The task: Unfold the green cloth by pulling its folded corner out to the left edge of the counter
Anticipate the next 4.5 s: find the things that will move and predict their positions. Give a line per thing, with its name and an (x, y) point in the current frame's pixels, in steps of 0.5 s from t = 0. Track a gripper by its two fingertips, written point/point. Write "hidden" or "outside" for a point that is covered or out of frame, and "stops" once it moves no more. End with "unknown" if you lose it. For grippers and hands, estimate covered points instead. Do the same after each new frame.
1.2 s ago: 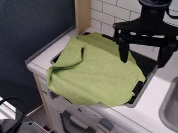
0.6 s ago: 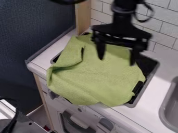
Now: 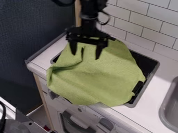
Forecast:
green cloth: (95, 70) (95, 70) (95, 70) (95, 70) (95, 69) (93, 69) (91, 68) stops
black robot gripper: (74, 55)/(97, 59) (65, 58)/(86, 62) (63, 62)/(80, 65) (67, 62)/(75, 64) (65, 61)/(69, 62) (56, 58)/(59, 58) (47, 54)/(49, 54) (49, 49)/(58, 49) (52, 43)/(68, 45) (54, 39)/(75, 41)

